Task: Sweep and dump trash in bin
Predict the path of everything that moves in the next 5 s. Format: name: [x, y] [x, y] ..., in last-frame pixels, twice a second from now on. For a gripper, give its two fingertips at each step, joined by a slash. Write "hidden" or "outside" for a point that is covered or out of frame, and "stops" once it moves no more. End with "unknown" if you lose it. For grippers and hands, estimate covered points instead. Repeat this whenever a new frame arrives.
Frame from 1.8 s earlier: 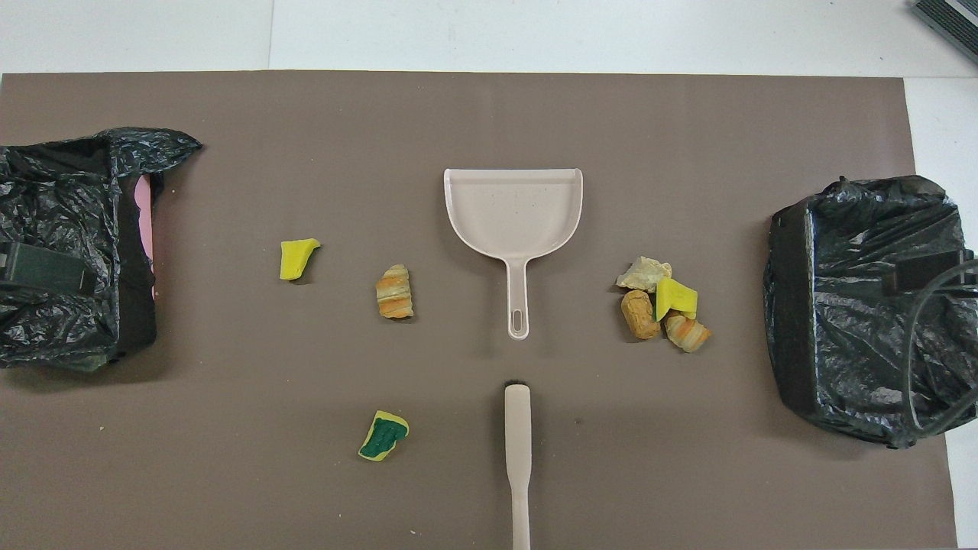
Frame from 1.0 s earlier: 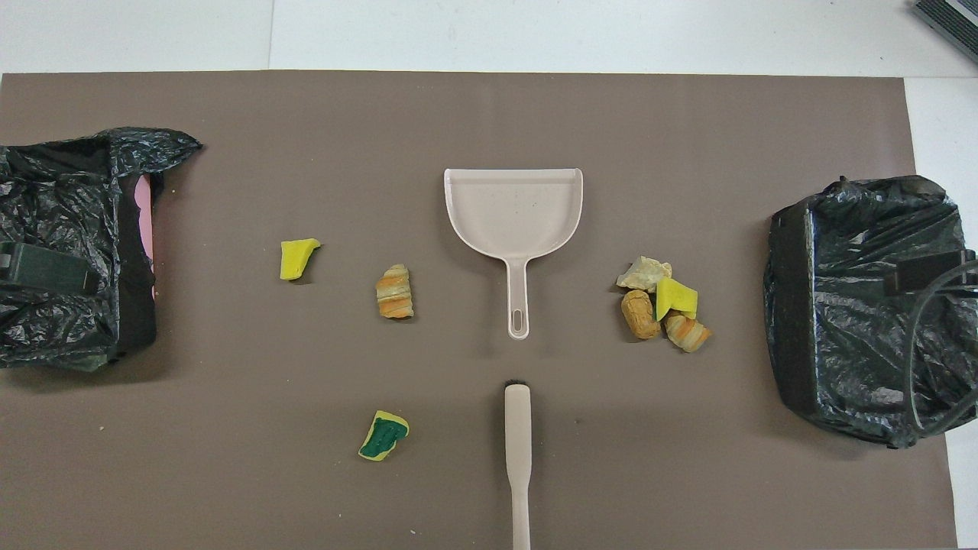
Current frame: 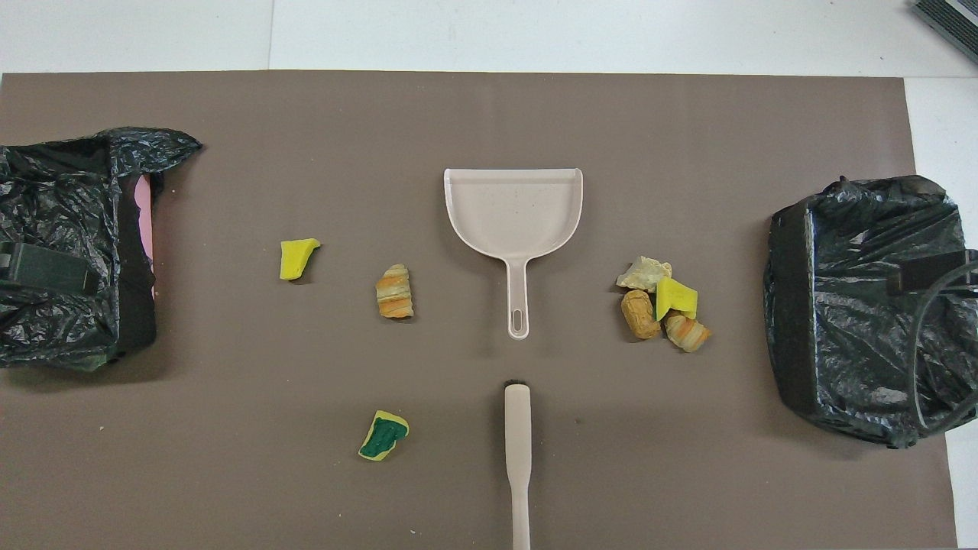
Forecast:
robot's left gripper: [85, 283]/outside [86, 283]/outside [95, 284]/outside [192, 316]/[100, 298] [350, 365]/[264, 348] [468, 417]/[392, 403] [537, 477]/[471, 467] [541, 500]/[480, 491] [551, 530]/[494, 523] [536, 526]/[512, 523] [521, 534]/[504, 532]
robot's right gripper: outside/[895, 285] outside/[894, 286] outside/[895, 287] outside/[895, 288] outside/[894, 289] outside/[893, 291] [945, 270]/[860, 266] [803, 228]/[732, 229] [682, 245]/[617, 241] [585, 256]/[526, 248] [554, 263]/[495, 256]

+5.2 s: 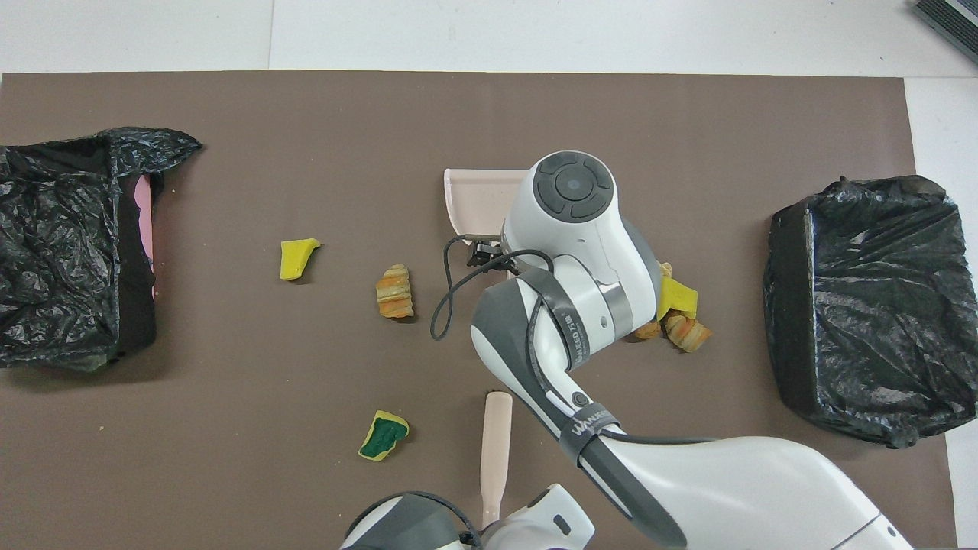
beige dustpan: [513, 226] [513, 226] [513, 226] [517, 224] [527, 235] [572, 276] [575, 314] [521, 315] [506, 322] [492, 324] [492, 324]
beige hand brush: [494, 481] [430, 480] [396, 499] [403, 503] [404, 456] [397, 363] [364, 348] [291, 303] [260, 284] [249, 278] [242, 277]
green and yellow sponge piece: [384, 435] [384, 435] [384, 435] [384, 434] [384, 431] hidden [400, 335] stops
robot's left gripper: [496, 539]/[479, 538] [426, 544]/[408, 548] [426, 548]/outside [449, 510]/[440, 526] [446, 432]/[439, 448] [443, 367]/[436, 383] [396, 371]/[382, 383] [294, 332]/[277, 335] [231, 318]/[214, 317] [250, 315]/[234, 311] [234, 317]/[218, 313]
robot's right gripper: [543, 276]/[486, 270] [547, 301]/[491, 298] [537, 307]/[505, 305] [531, 304]/[512, 304] [609, 275]/[591, 284] [679, 308]/[671, 327] [681, 316]/[679, 337] [616, 323]/[613, 344] [592, 330]/[589, 350] stops

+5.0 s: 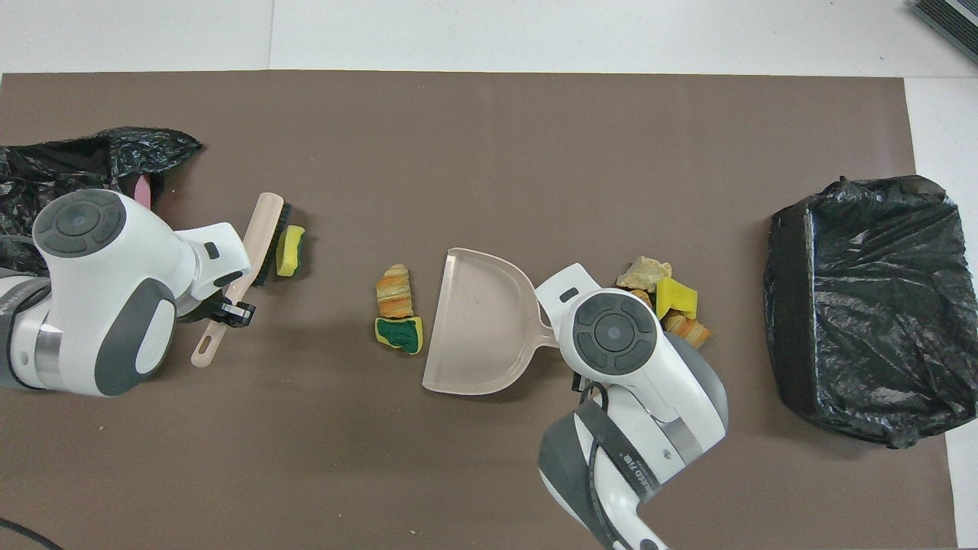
beige dustpan: [492, 324] [492, 324] [492, 324] [492, 324] [492, 324] [506, 322] [588, 313] [732, 289] [899, 254] [922, 275] [947, 333]
beige hand brush: [241, 277] [253, 291] [364, 350] [443, 392] [422, 389] [422, 410] [440, 478] [455, 494] [463, 500] stops
yellow sponge piece: [290, 251] [289, 259] [402, 310] [479, 344] [457, 345] [469, 344] [543, 339] [678, 313] [847, 279] [876, 303] [911, 364]
striped croissant piece: [394, 292] [394, 292] [431, 305] [488, 315] [484, 313] [497, 312] [576, 303] [712, 278] [882, 244] [906, 266] [931, 324]
green and yellow sponge piece: [399, 335] [399, 335] [439, 364] [498, 358] [492, 356] [505, 355] [583, 350] [719, 329] [888, 298] [918, 316] [956, 363]
robot's left gripper: [235, 317]/[218, 313] [247, 331]/[231, 326] [364, 388]/[348, 384] [455, 436]/[438, 433] [432, 431]/[413, 431] [429, 461]/[410, 462] [455, 527]/[438, 529] outside outside [501, 513]/[439, 516] [442, 375]/[370, 372]
robot's right gripper: [587, 332]/[584, 352] [587, 332]/[584, 352] [587, 332]/[584, 352] [587, 332]/[584, 352] [587, 332]/[584, 352] [595, 330]/[591, 350] [712, 320]/[709, 341] [916, 299]/[911, 323] outside outside outside

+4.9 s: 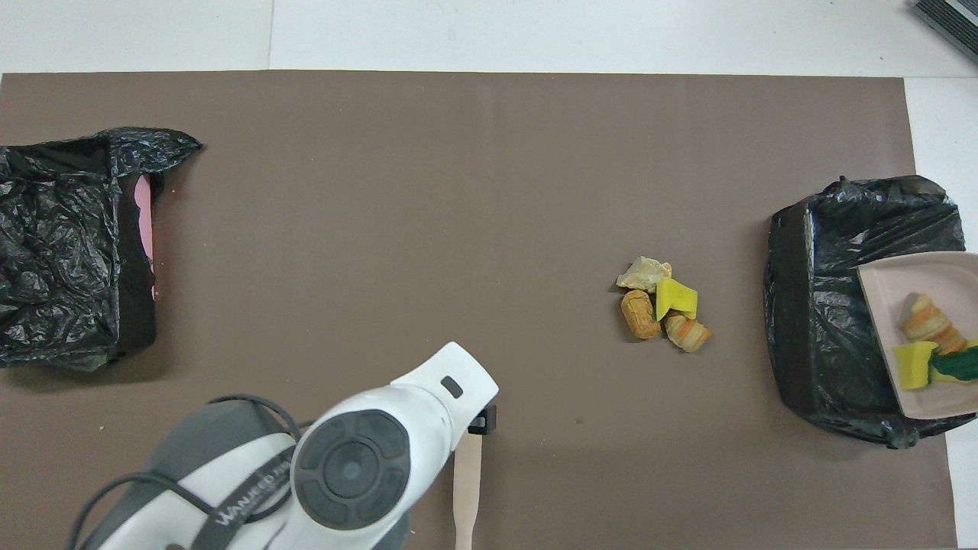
beige dustpan: [947, 333] [944, 332] [950, 323] [938, 312] [882, 299] [821, 293] [769, 283] [646, 231] [514, 215] [458, 229] [454, 231]
yellow sponge piece: [912, 364] [905, 365] [900, 348] [877, 347] hidden [879, 357] [879, 357] hidden [879, 357] stops
striped croissant piece: [932, 324] [923, 322] [845, 338] [836, 339] hidden [836, 339] [836, 339] hidden [836, 339] stops
green and yellow sponge piece: [957, 364] [951, 361] [863, 375] [859, 376] hidden hidden [856, 374] hidden [856, 374] stops
robot's left gripper: [462, 396]/[392, 394] [352, 298]/[271, 292] [246, 280]/[156, 273] [174, 260]/[81, 257] [150, 253]/[56, 247] [116, 255]/[20, 245] [110, 257]/[14, 248] stops
robot's right gripper: outside outside outside outside outside [926, 309]/[915, 339] [791, 328]/[767, 345] [570, 317]/[546, 319] [486, 303]/[465, 305] [471, 310]/[450, 312] [475, 309]/[442, 311]

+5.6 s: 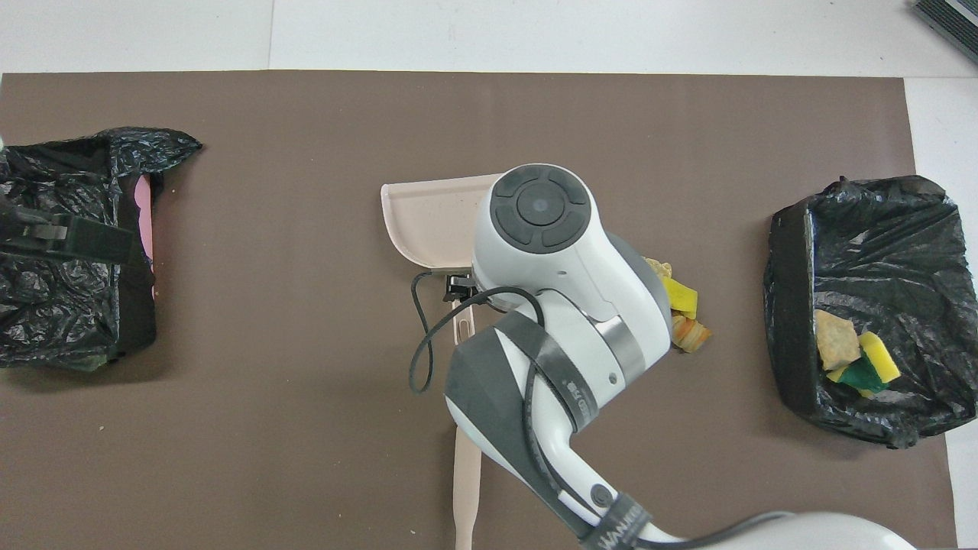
beige dustpan: [454, 231] [454, 231] [454, 231] [454, 231] [454, 231] [454, 231] [454, 231] [454, 231] [454, 231] [463, 234] [479, 242]
beige hand brush: [466, 501] [466, 501] [466, 501] [466, 501] [466, 501] [469, 500] [491, 490] [545, 461] [626, 412] [703, 368] [760, 338]
robot's left gripper: [128, 253]/[34, 243] [291, 243]/[210, 239] [391, 259]/[322, 255] [465, 288]/[405, 281] [480, 300]/[422, 297] [483, 296]/[425, 295] [487, 301]/[430, 300] [488, 307]/[436, 306] [483, 313]/[448, 311] [475, 309]/[455, 307] [440, 324]/[423, 313]
robot's right gripper: [537, 303]/[472, 301] [554, 454]/[481, 454] outside/[450, 548] outside outside outside [496, 547]/[479, 546] [558, 512]/[540, 510] [665, 442]/[646, 440] [734, 387]/[716, 388] [779, 381]/[761, 384]

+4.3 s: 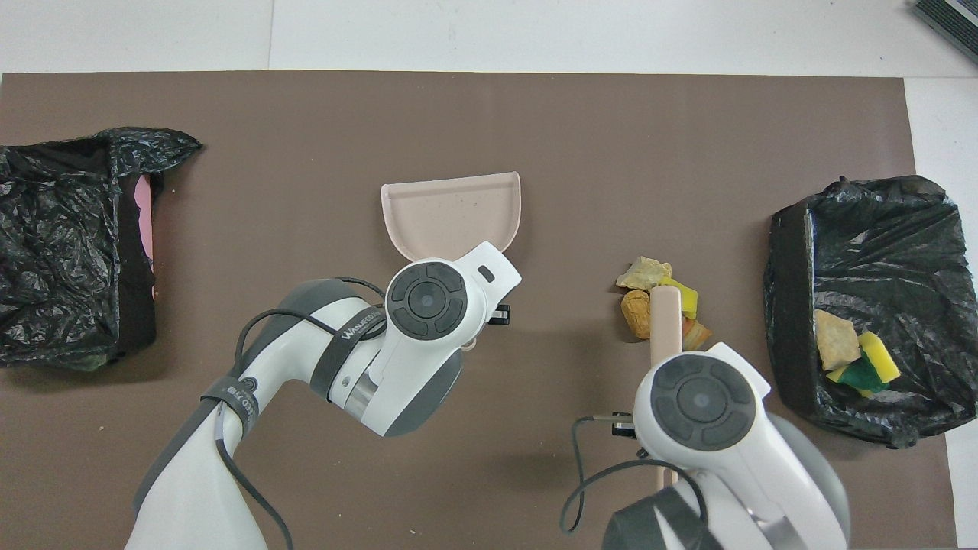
beige dustpan: [454, 231] [472, 236] [480, 253] [486, 282] [490, 304] [492, 318] stops
beige hand brush: [666, 388] [740, 349] [748, 343] [697, 355] [640, 358] [589, 357] [558, 347] [665, 322] [680, 308] [631, 332] [551, 376]
pale bread scrap: [643, 275] [643, 275] [643, 275] [632, 266] [621, 258] [614, 254] [614, 254] [615, 254] [617, 255] [573, 272] [507, 298]
small brown bread roll: [639, 315] [639, 315] [639, 315] [629, 321] [598, 324] [557, 325] [524, 316] [523, 317] [524, 318] [515, 317] [501, 317]
yellow sponge wedge: [675, 298] [675, 298] [675, 298] [650, 298] [603, 294] [553, 287] [523, 277] [534, 282] [535, 282] [514, 284] [483, 286]
small striped croissant piece: [686, 332] [686, 332] [686, 332] [676, 333] [644, 331] [602, 327] [567, 325] [565, 325] [565, 325] [542, 338] [507, 358]
robot's left gripper: [477, 311]/[454, 310] [462, 318]/[442, 313] [420, 326]/[407, 311] [404, 329]/[397, 309] [400, 342]/[396, 322] [396, 349]/[392, 329] stops
robot's right gripper: [714, 402]/[695, 402] [774, 378]/[756, 381] [758, 385]/[741, 389] [704, 395]/[688, 397] [631, 393]/[616, 395] [567, 393]/[553, 392] [642, 372]/[627, 373] [726, 348]/[711, 356] [704, 333]/[690, 340] [614, 365]/[601, 370] [560, 414]/[546, 417]

